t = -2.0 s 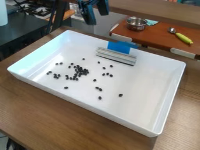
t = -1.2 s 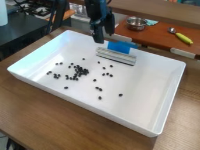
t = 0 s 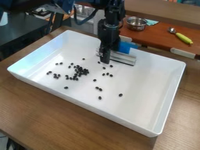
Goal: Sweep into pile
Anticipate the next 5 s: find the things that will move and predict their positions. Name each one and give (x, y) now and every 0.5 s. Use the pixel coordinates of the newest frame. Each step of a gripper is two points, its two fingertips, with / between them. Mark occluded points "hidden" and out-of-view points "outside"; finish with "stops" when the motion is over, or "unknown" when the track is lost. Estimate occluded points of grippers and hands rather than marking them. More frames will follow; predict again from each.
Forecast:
silver metal bar: (116, 56) (115, 58) (112, 60) (103, 68) (92, 75) (75, 83) (79, 76) (91, 54) (94, 42) (88, 47) (82, 51)
black beans: (80, 75) (80, 75) (80, 75) (80, 75) (77, 79) (66, 85) (62, 86) stops
black robot gripper: (105, 63)/(116, 52) (108, 62)/(113, 55) (106, 63)/(111, 58) (96, 70)/(103, 65) (83, 77)/(91, 72) (66, 86)/(74, 80) (70, 79)/(77, 73) (85, 57)/(89, 52) (88, 47)/(92, 42) (82, 51)/(86, 45) (76, 55)/(80, 49)

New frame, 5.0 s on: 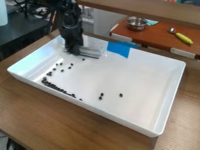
silver metal bar: (82, 51) (71, 60) (66, 70) (60, 77) (56, 81) (76, 78) (119, 60) (130, 69) (132, 79) (128, 87) (101, 86)
white plastic tray: (99, 81) (100, 82) (101, 82) (101, 83) stops
black beans: (62, 85) (62, 86) (64, 88) (65, 91) (66, 94) (69, 96) (69, 96) (69, 96) (69, 96) (68, 96) (65, 95)
black robot gripper: (76, 55)/(80, 49) (64, 64)/(69, 58) (59, 75)/(64, 68) (54, 83)/(59, 76) (51, 88)/(56, 80) (70, 84)/(74, 76) (111, 65)/(117, 59) (122, 72)/(130, 66) (124, 81)/(133, 74) (120, 88)/(130, 81) (94, 88)/(105, 82)

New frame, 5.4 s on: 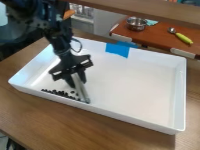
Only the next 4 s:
silver metal bar: (80, 86) (65, 84) (77, 80) (103, 82) (101, 90) (79, 84) (80, 72) (90, 61) (117, 57)
black beans: (63, 95) (53, 91) stops
black robot gripper: (73, 87)/(84, 83) (58, 85)/(70, 81) (70, 81)/(81, 76) (95, 82)/(107, 77) (95, 90)/(107, 88) (73, 83)/(86, 82) (74, 72)/(86, 70) (83, 61)/(94, 59) (107, 57)/(117, 53)

